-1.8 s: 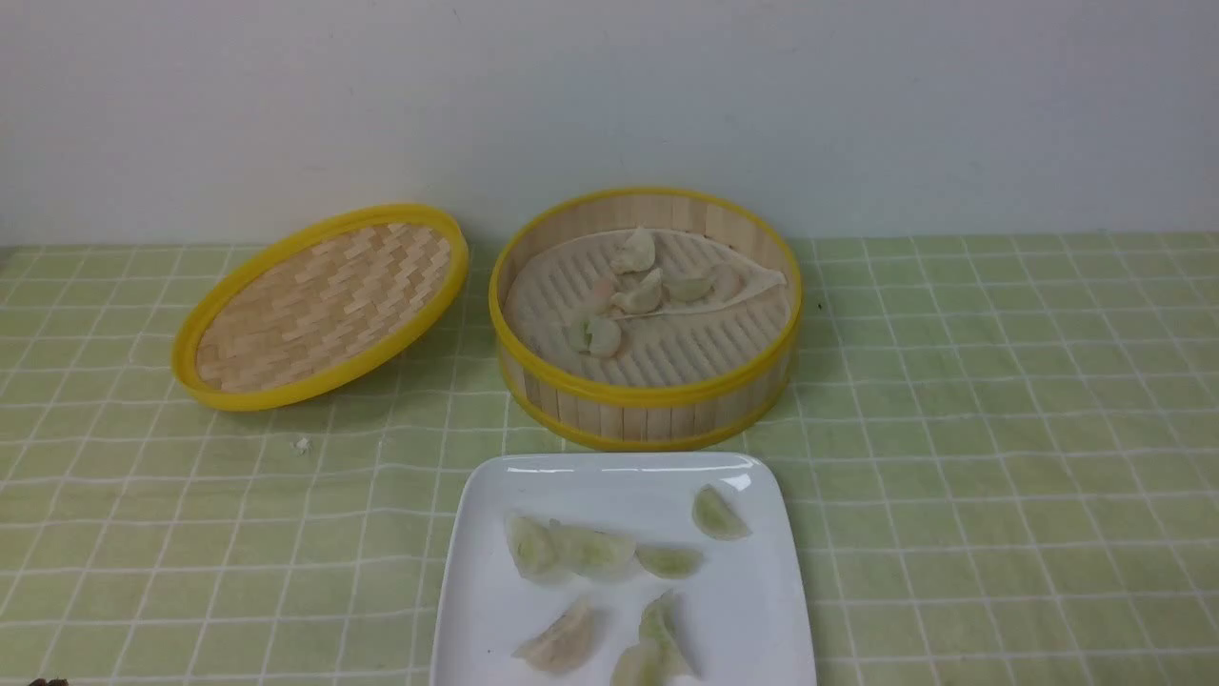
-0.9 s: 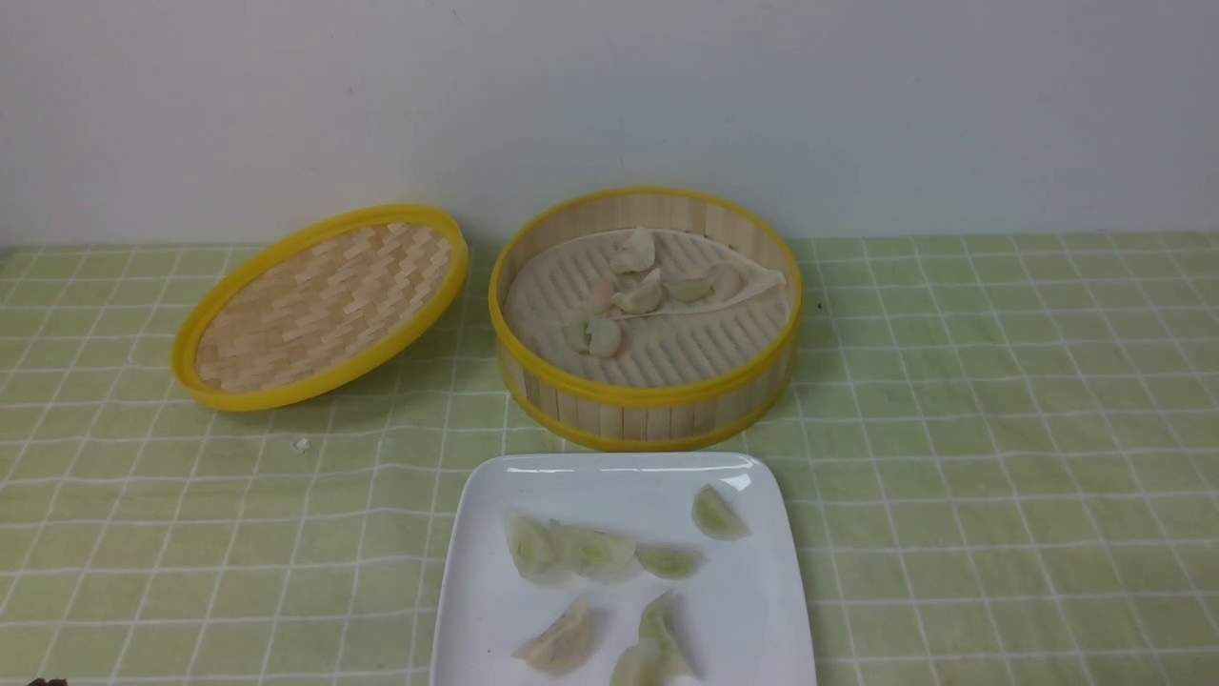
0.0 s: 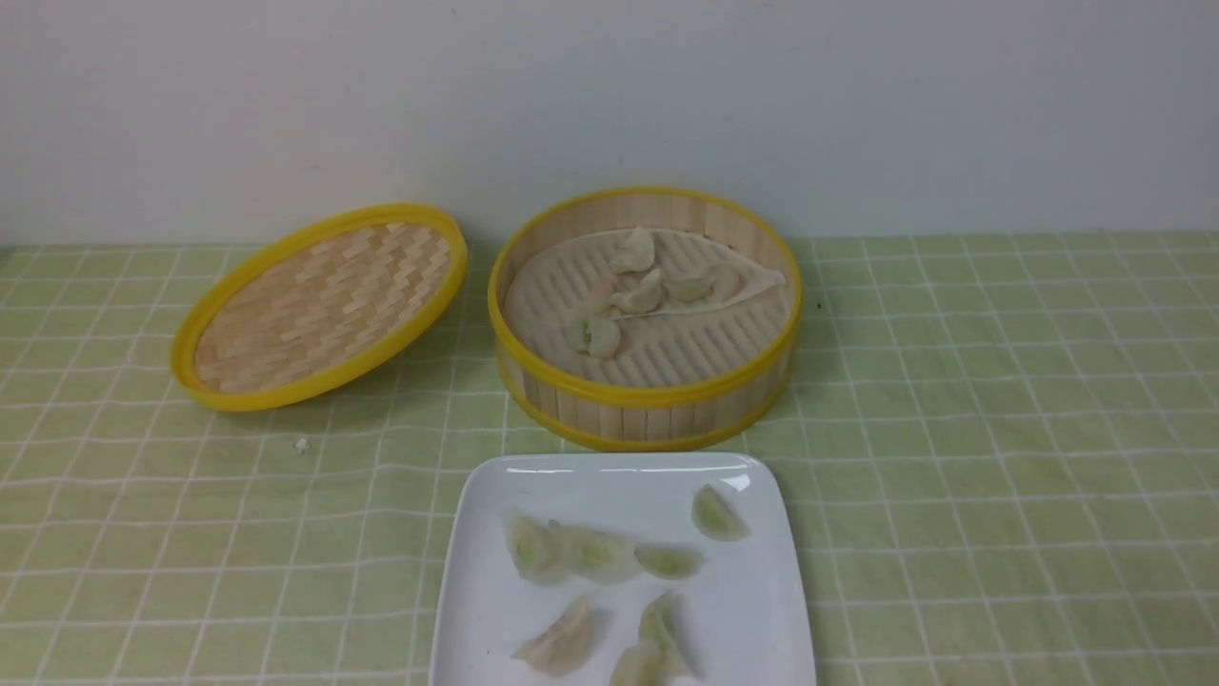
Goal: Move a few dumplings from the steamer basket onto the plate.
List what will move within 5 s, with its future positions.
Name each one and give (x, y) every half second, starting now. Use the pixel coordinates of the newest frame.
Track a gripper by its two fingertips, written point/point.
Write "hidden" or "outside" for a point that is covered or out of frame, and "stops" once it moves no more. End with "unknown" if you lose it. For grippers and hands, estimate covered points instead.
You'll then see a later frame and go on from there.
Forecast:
pale green dumpling: (594, 333) (594, 333) (594, 333) (594, 333) (594, 333) (594, 333) (594, 333) (594, 333) (594, 333) (595, 336) (580, 273)
robot's left gripper: outside outside (382, 336)/(382, 336) (524, 267)/(528, 269) (546, 287)/(587, 306) (555, 301)/(589, 315) (570, 312)/(570, 312) (570, 288)/(576, 292) (558, 317)/(595, 335) (589, 329)/(602, 337) (581, 261)/(594, 267)

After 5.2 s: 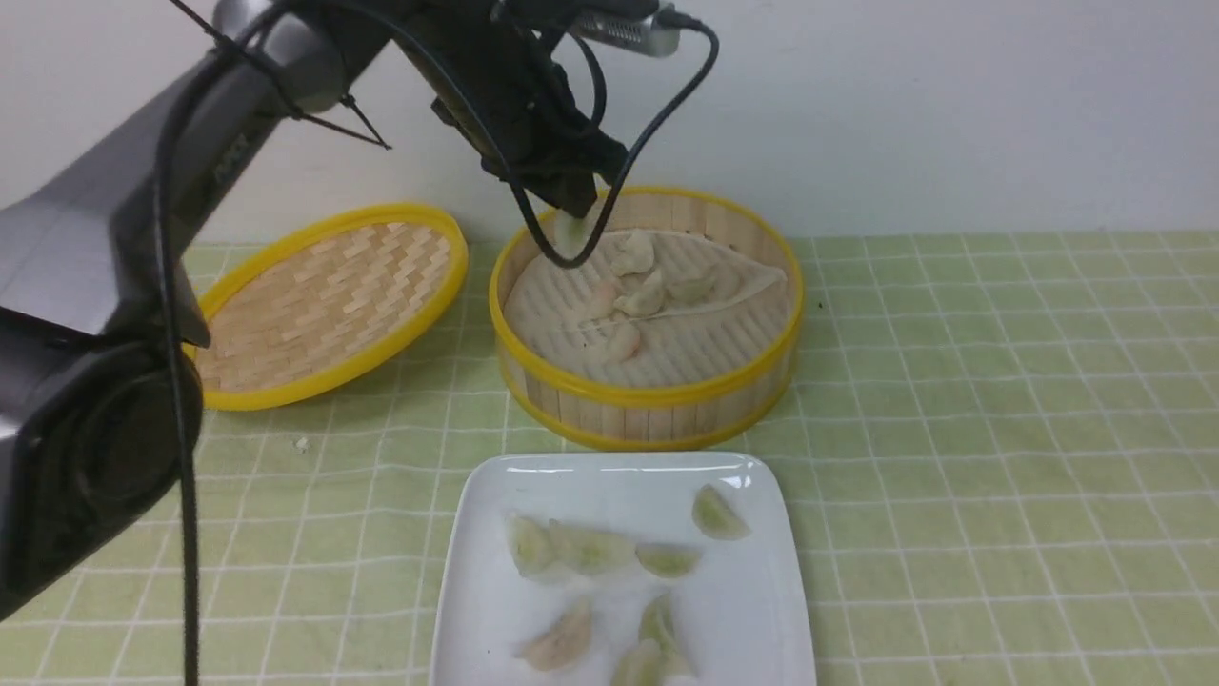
pale green dumpling: (570, 231) (466, 543) (479, 616) (482, 628) (486, 639) stops
pink dumpling: (621, 343) (621, 343) (621, 343) (621, 343) (621, 343) (621, 343) (626, 345) (622, 299) (621, 324) (760, 636) (754, 636)
robot's left gripper: (569, 200)/(582, 205) (459, 522)/(473, 528) (469, 589)/(489, 596) (452, 574)/(468, 581) (328, 489)/(328, 489) (165, 646)/(165, 646) outside outside outside (78, 683)/(78, 683) (77, 678)/(77, 678)
robot's right gripper: outside outside outside (1085, 451)/(1085, 451) (808, 317)/(810, 317) (619, 291)/(662, 279) (591, 344)/(647, 332) (617, 312)/(638, 306) (602, 311)/(626, 305) (739, 616)/(765, 609) (700, 620)/(768, 606)

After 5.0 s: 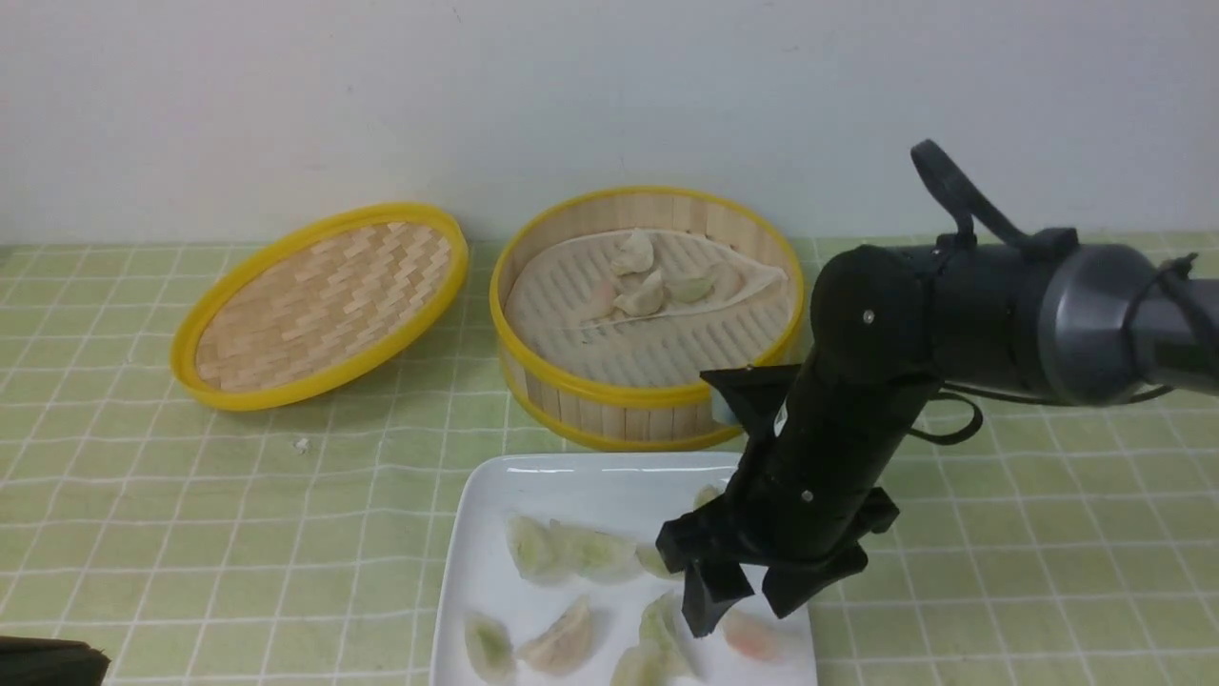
pink dumpling: (754, 636) (748, 621) (743, 608) stops
robot's left gripper: (77, 678)/(77, 678) (103, 598)/(103, 598) (130, 431)/(130, 431) (126, 397)/(126, 397) (127, 399)/(127, 399) (130, 410)/(130, 410) (21, 439)/(21, 439) (28, 634)/(28, 634) outside stops
robot's right gripper: (700, 620)/(768, 606) (800, 395)/(812, 390) outside outside outside outside outside outside outside outside outside

